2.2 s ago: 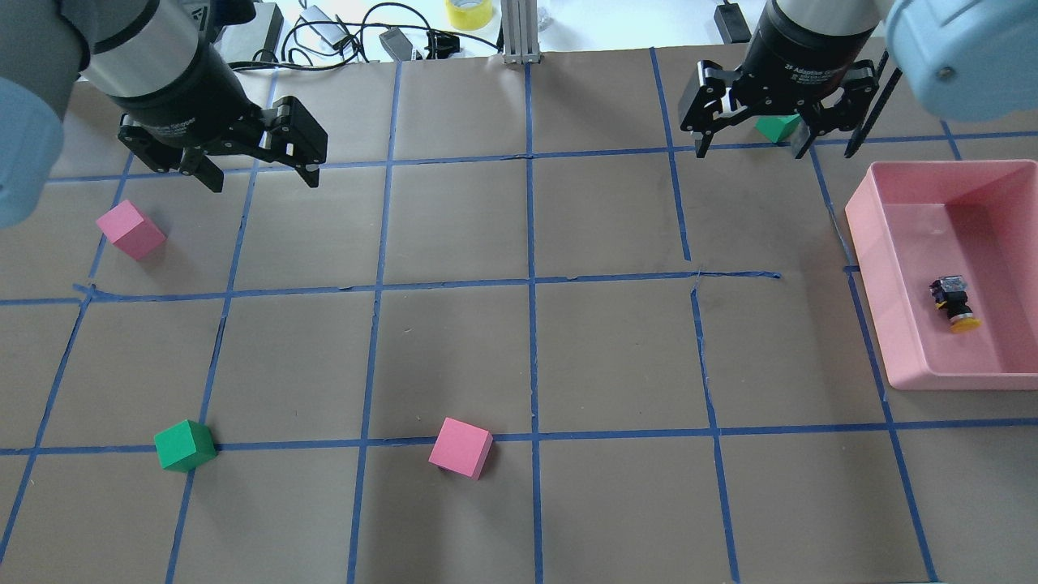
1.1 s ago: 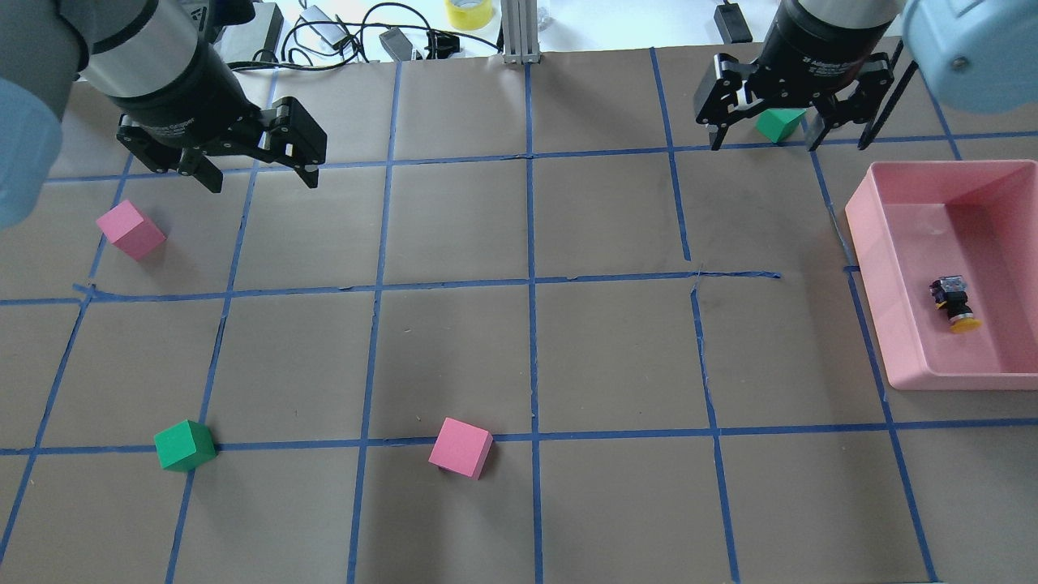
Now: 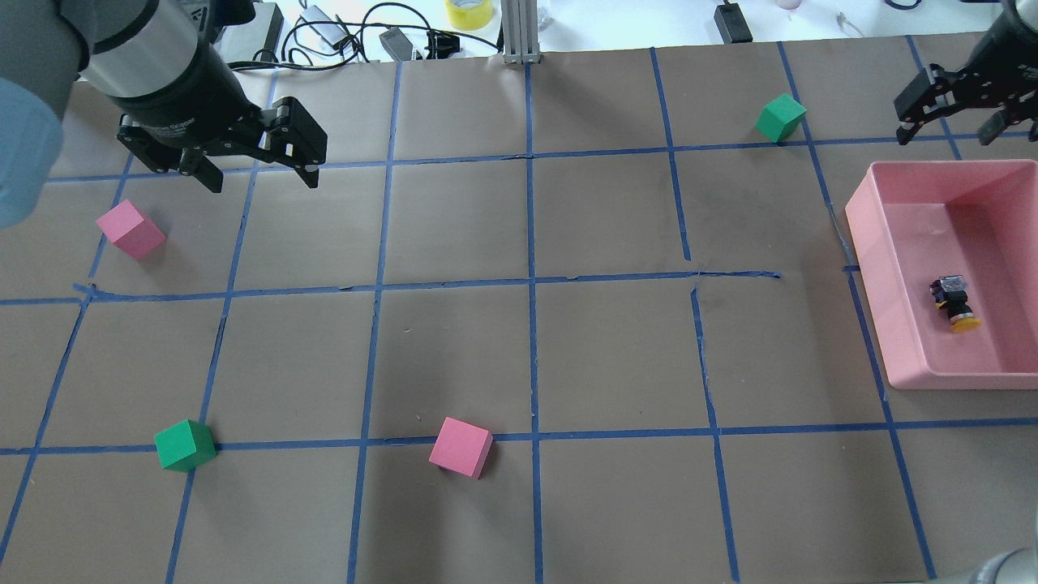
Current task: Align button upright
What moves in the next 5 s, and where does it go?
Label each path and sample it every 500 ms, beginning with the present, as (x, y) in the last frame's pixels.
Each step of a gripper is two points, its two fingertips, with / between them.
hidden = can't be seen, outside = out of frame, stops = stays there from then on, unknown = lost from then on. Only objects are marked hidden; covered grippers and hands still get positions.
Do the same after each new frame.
robot's right gripper: (909, 142)/(983, 143) (933, 186)/(1003, 188) (927, 215)/(991, 219) (927, 219)/(991, 222) (929, 245)/(991, 248) (926, 262)/(988, 265) (927, 267)/(989, 269) (918, 281)/(978, 283) (914, 284)/(973, 287) (903, 293)/(961, 296) (909, 291)/(968, 293)

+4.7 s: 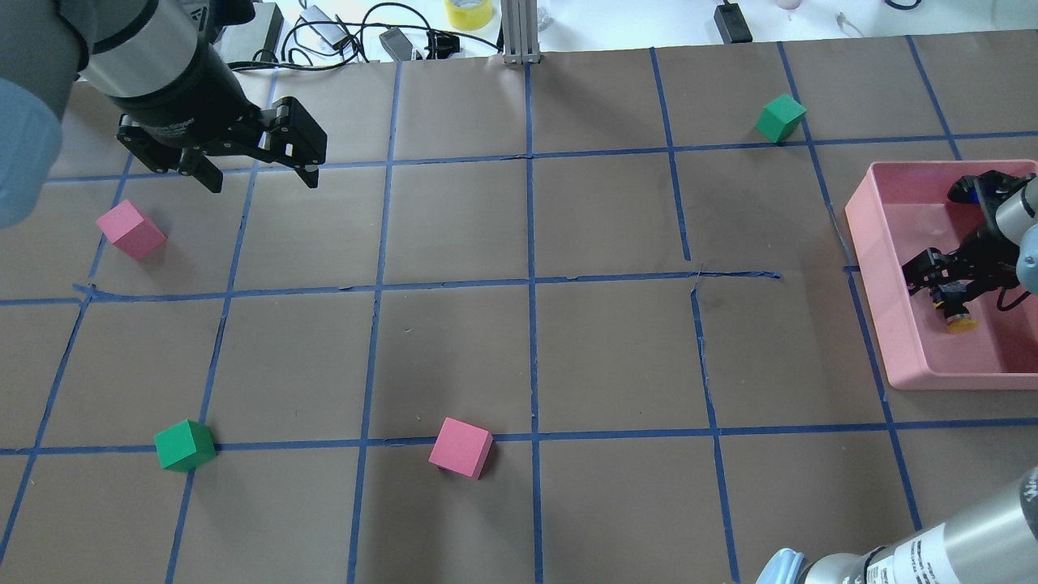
black push button with yellow cap: (955, 303) (953, 304) (951, 305) (951, 303) (963, 297) (985, 248) (986, 181) (862, 160) (694, 191) (554, 242) (532, 277)
robot's right gripper: (905, 293)/(963, 296) (911, 291)/(969, 292) (913, 291)/(967, 292) (924, 294)/(950, 294) (932, 288)/(959, 287) (958, 247)/(987, 247) (950, 156)/(981, 153) (801, 139)/(833, 137) (612, 181)/(641, 184) (536, 232)/(563, 236) (517, 265)/(543, 268)

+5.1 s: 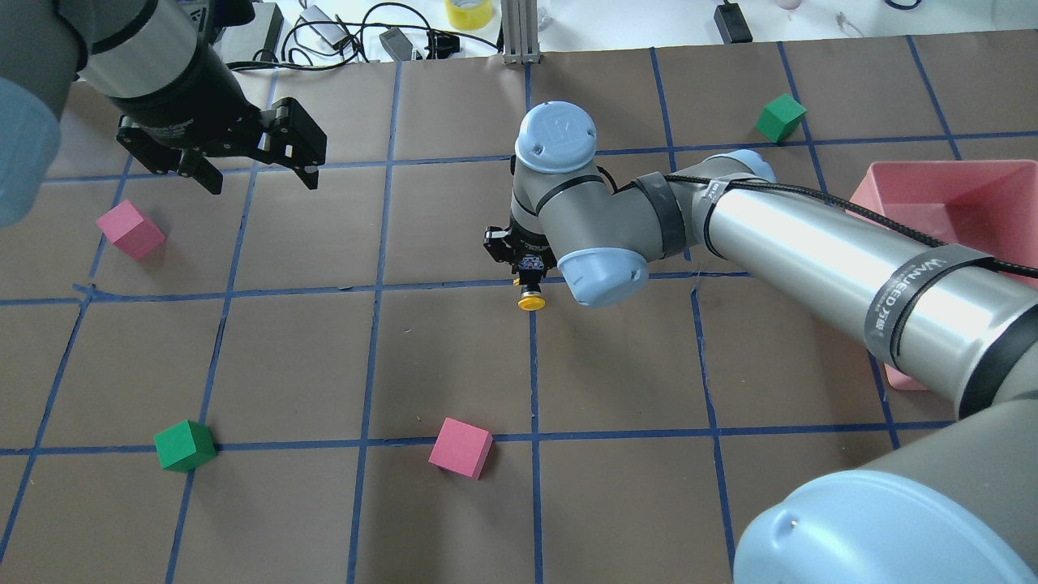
black push button with yellow cap: (530, 282) (524, 296) (522, 300) (521, 303) (521, 303) (521, 303) (521, 303) (521, 303) (521, 303) hidden hidden
robot's left gripper: (223, 187)/(311, 181) (223, 186)/(311, 181) (223, 186)/(311, 181) (217, 177)/(306, 173) (213, 148)/(304, 143) (252, 174)/(338, 165) (366, 231)/(442, 220) (429, 255)/(497, 240) (470, 281)/(532, 271) (488, 301)/(546, 294) (494, 313)/(548, 309)
robot's right gripper: (517, 268)/(542, 271) (510, 281)/(535, 284) (508, 286)/(533, 289) (501, 286)/(540, 289) (492, 255)/(551, 259) (568, 186)/(636, 188) (714, 148)/(799, 145) (701, 141)/(788, 142) (694, 149)/(780, 149) (695, 146)/(781, 147) (706, 137)/(796, 138)

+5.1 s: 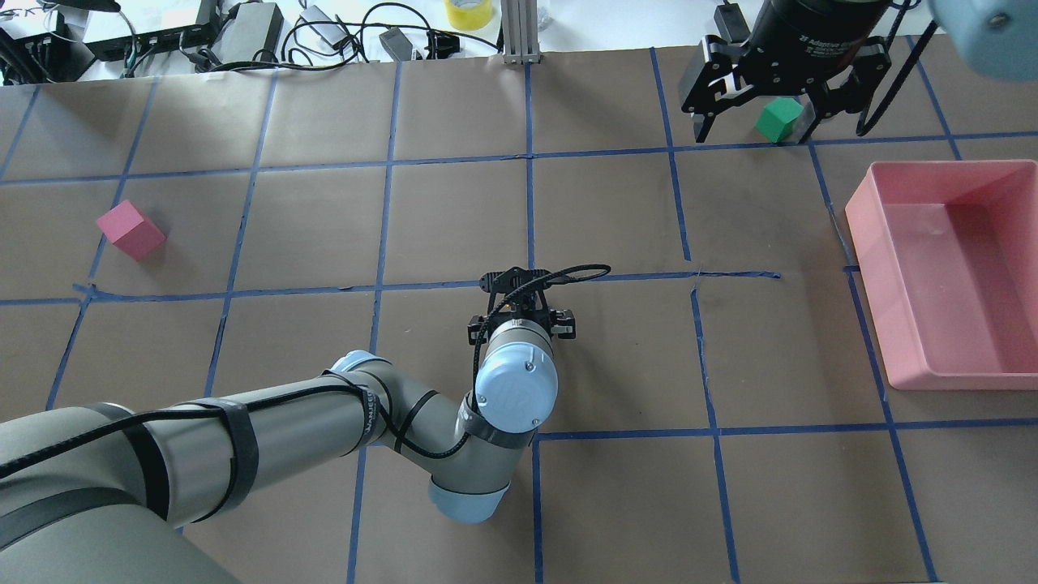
black push button with yellow cap: hidden hidden hidden hidden (478, 243) (484, 251) (511, 248) (525, 251) (528, 259) stops
robot's left gripper: (496, 314)/(548, 310) (500, 313)/(544, 311) (506, 304)/(531, 302) (488, 276)/(514, 274) (464, 253)/(491, 248) (470, 263)/(495, 250) (505, 260)/(523, 240) (523, 259)/(536, 238) (526, 271)/(538, 250) (529, 272)/(543, 246) (511, 253)/(542, 200)

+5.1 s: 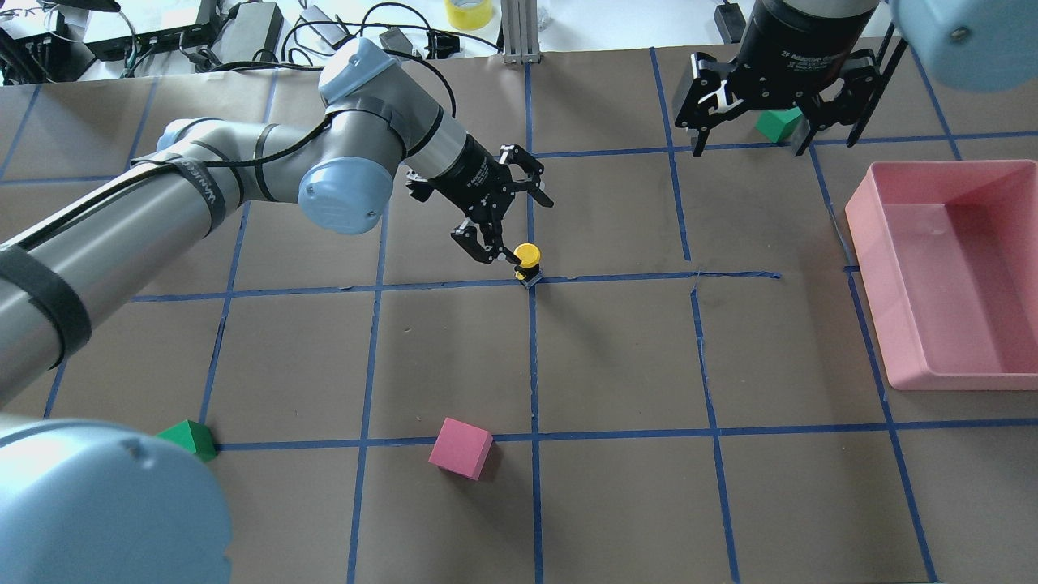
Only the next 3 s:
robot's left gripper: (506, 250)/(538, 196) (436, 252)/(493, 203) (295, 211)/(374, 195) (223, 185)/(308, 175) (179, 179)/(270, 176) (212, 172)/(297, 171) (233, 162)/(314, 159)

